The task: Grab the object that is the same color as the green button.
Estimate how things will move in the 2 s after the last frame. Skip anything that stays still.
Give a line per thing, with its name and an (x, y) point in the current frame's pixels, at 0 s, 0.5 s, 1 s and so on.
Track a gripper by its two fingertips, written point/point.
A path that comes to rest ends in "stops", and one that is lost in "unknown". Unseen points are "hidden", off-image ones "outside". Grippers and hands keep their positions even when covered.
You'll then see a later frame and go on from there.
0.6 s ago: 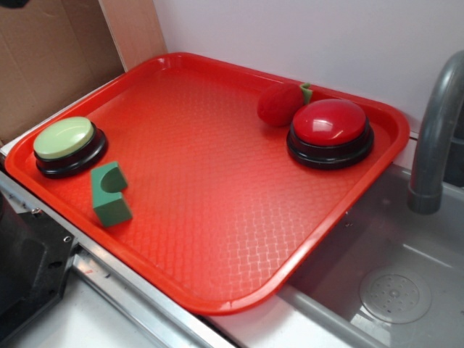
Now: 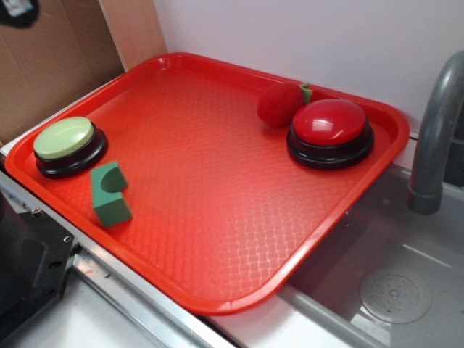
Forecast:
robot's right gripper: outside/(29, 25) (21, 96)/(82, 91) (67, 166)/(124, 159) (93, 196)/(144, 187) (97, 196)/(137, 188)

